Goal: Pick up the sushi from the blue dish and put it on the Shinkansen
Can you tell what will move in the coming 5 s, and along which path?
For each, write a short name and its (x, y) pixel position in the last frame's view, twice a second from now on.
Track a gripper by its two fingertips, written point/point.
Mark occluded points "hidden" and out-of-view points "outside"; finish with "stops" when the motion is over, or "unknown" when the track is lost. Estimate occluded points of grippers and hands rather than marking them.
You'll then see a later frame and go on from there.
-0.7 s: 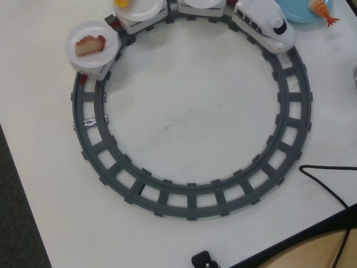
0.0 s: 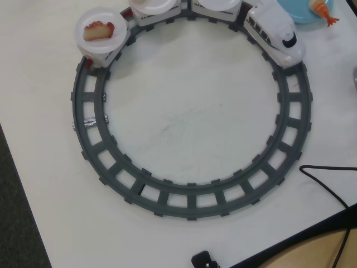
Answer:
shrimp sushi: (322, 10) (322, 10) (322, 10) (322, 10) (322, 10) (322, 10) (322, 10) (323, 9) (335, 9) (341, 21) (329, 50)
white toy Shinkansen train: (190, 18) (200, 20) (209, 22) (218, 23) (227, 27) (235, 30) (243, 36) (251, 43) (256, 51) (261, 59) (265, 68)
red and white octopus sushi: (99, 31) (107, 23) (115, 15) (123, 6) (134, 3) (145, 0) (159, 0) hidden hidden hidden hidden
white robot gripper: outside outside outside outside outside (319, 1)/(312, 9) (309, 3)/(309, 8) (308, 4)/(311, 7) (322, 3)/(324, 7) (327, 15)/(330, 19) (315, 46)/(318, 48)

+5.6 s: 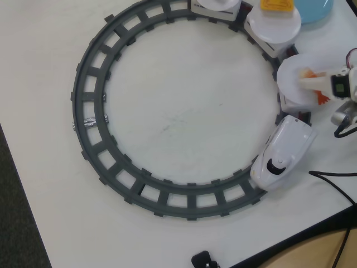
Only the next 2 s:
shrimp sushi: (314, 84) (313, 93) (311, 103) (308, 115) (304, 127)
white toy Shinkansen train: (270, 79) (272, 88) (274, 98) (274, 107) (273, 117)
yellow egg sushi: (277, 3) (286, 12) (293, 21) (300, 30) (306, 42)
red and white octopus sushi: hidden (225, 0) (236, 0) (245, 1) (255, 3)
white robot gripper: (300, 83)/(303, 83) (295, 91)/(300, 91) (318, 61)/(331, 89) outside outside

